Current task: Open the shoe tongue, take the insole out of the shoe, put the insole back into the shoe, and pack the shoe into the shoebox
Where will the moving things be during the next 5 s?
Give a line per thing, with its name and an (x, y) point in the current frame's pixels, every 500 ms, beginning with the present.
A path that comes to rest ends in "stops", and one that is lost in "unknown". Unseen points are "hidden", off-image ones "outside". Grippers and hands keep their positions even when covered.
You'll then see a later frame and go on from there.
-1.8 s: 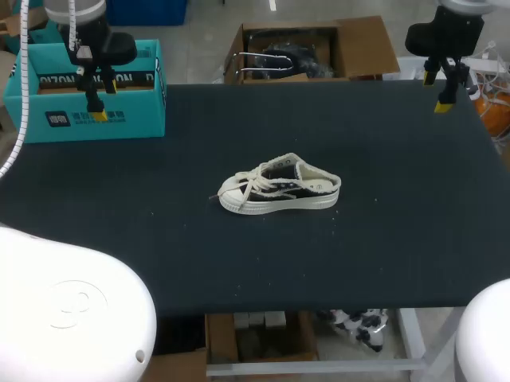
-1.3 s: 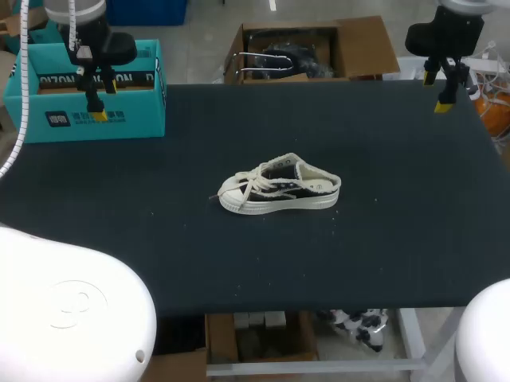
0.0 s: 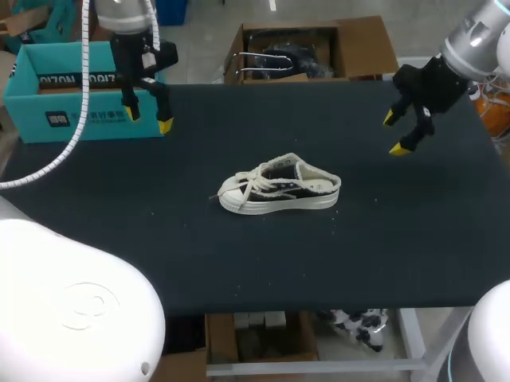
robot's left gripper: (150, 119) (191, 127) (228, 141) (243, 147) (248, 150) (256, 153) (271, 153) (290, 157) (295, 162) (292, 157) (264, 150)
robot's right gripper: (393, 134) (369, 156) (353, 175) (339, 185) (329, 187) (324, 188) stops

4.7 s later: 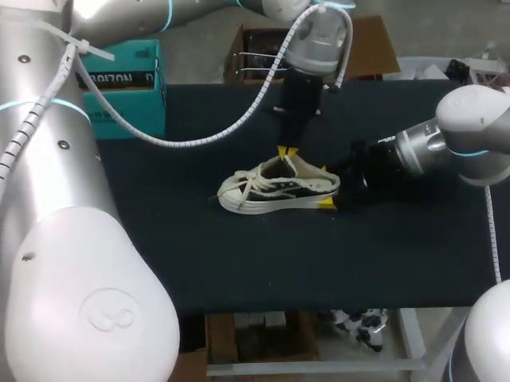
robot's left gripper: (285, 151) (248, 153) (233, 167) (237, 152) (250, 127) (264, 126) (273, 144) (284, 156) (283, 165) (287, 180) (285, 190)

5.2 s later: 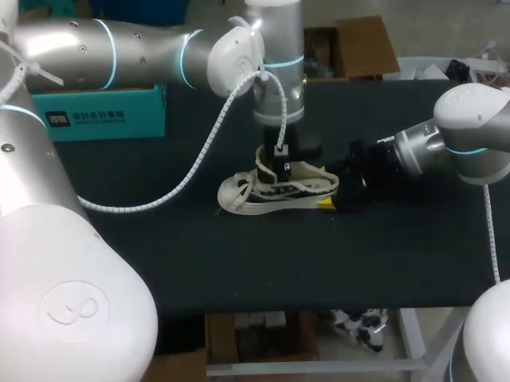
blue and cream insole: (280, 192) (280, 193) (280, 193) (280, 190) (281, 188) (282, 187) (284, 185) (288, 182) (290, 184) stops
robot's left gripper: (284, 194) (286, 197) (287, 195) (285, 189) (286, 185) (289, 182) (291, 177) (292, 173) (305, 172) (318, 182) (325, 174)

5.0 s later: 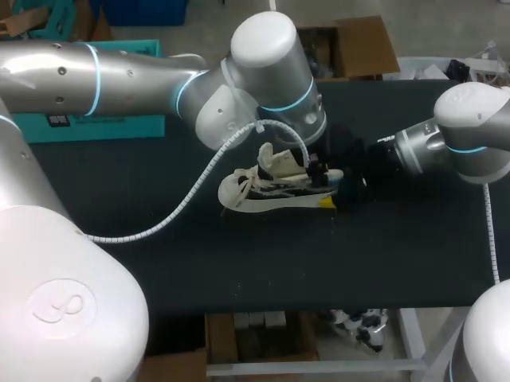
blue and cream insole: (292, 183) (294, 178) (296, 174) (306, 162) (312, 150) (312, 138) (311, 126) (288, 122) (249, 123) (210, 124) (173, 136)
robot's left gripper: (325, 174) (317, 169) (317, 163) (328, 153) (331, 127) (332, 105) (316, 98) (277, 98) (226, 90) (200, 94) (158, 114)
robot's right gripper: (322, 187) (322, 188) (322, 188) (325, 186) (348, 178) (354, 160) (354, 150) (350, 140) (326, 133) (309, 135) (292, 144)

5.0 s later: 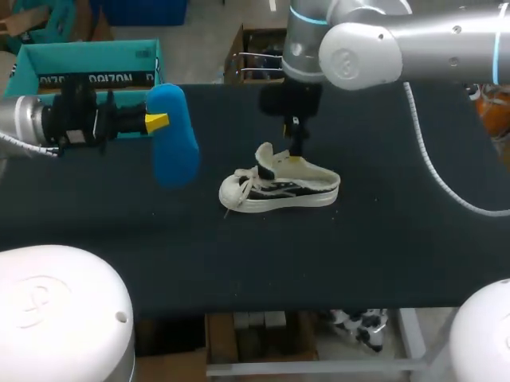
black and white canvas shoe: (279, 185) (279, 185) (279, 182) (281, 171) (278, 174) (284, 185) (295, 190) stops
blue and cream insole: (173, 136) (161, 147) (163, 146) (197, 142) (228, 123) (237, 118) (239, 117) (248, 123) (254, 133) (263, 165) (262, 170)
robot's left gripper: (158, 114) (147, 126) (149, 125) (185, 122) (216, 104) (225, 96) (227, 96) (236, 102) (241, 111) (250, 137) (250, 142)
robot's right gripper: (292, 144) (289, 152) (288, 154) (295, 148) (292, 154) (299, 169) (314, 171) (325, 167) (330, 165) (356, 177) (365, 184)

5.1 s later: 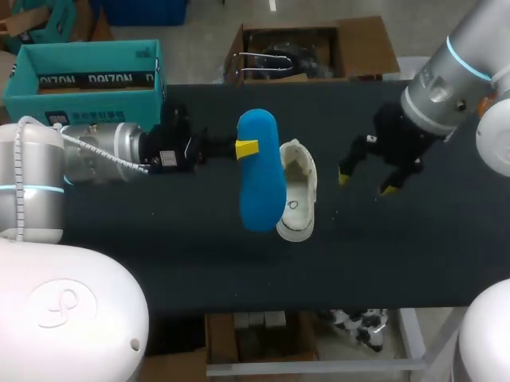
blue and cream insole: (261, 171) (261, 171) (261, 171) (261, 171) (261, 171) (261, 171) (268, 171) (278, 172) (290, 174) (301, 174) (305, 175)
robot's left gripper: (250, 142) (250, 142) (250, 142) (250, 142) (250, 142) (250, 142) (249, 142) (266, 154) (278, 158) (288, 158) (271, 155)
robot's right gripper: (366, 183) (352, 177) (354, 178) (352, 185) (345, 191) (329, 193) (324, 197) (317, 199) (313, 198) (314, 197) (318, 198)

